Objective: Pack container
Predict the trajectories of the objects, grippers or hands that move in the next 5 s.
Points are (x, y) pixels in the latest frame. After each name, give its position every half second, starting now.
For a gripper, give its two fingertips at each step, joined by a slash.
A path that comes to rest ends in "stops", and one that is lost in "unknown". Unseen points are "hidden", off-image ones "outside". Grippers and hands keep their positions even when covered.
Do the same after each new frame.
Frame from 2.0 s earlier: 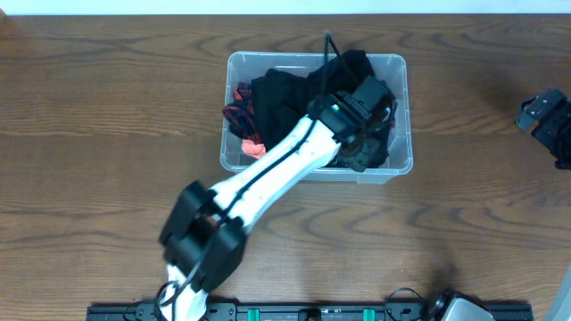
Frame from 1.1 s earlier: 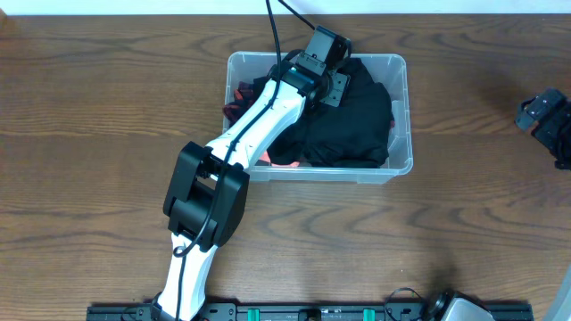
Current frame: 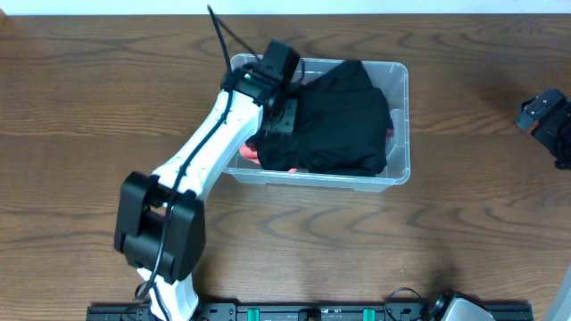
robot's left gripper: (273, 109)/(297, 113) (265, 115)/(289, 117) (170, 129)/(230, 131) (42, 248)/(110, 227) (54, 253)/(119, 232) (96, 203)/(150, 178) (87, 235)/(130, 203) (103, 209)/(140, 181) (90, 186)/(123, 165) (101, 188)/(134, 165) (112, 194)/(145, 170)

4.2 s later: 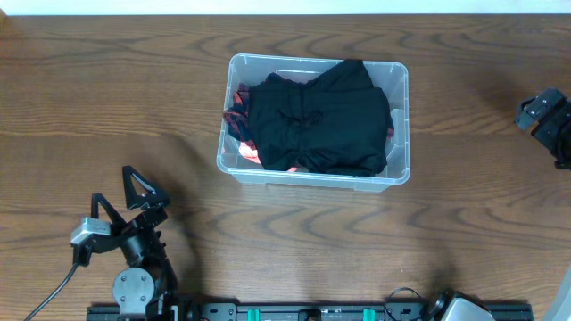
robot's left gripper: (95, 186)/(128, 164) (106, 189)/(138, 166) (112, 195)/(145, 170) stops
robot's right gripper: (524, 104)/(562, 140) (523, 104)/(562, 140) (523, 105)/(562, 140) (524, 104)/(562, 140) (498, 74)/(551, 99) (529, 95)/outside (507, 159)/(557, 171) (480, 162)/(523, 174) (444, 171)/(484, 186) stops

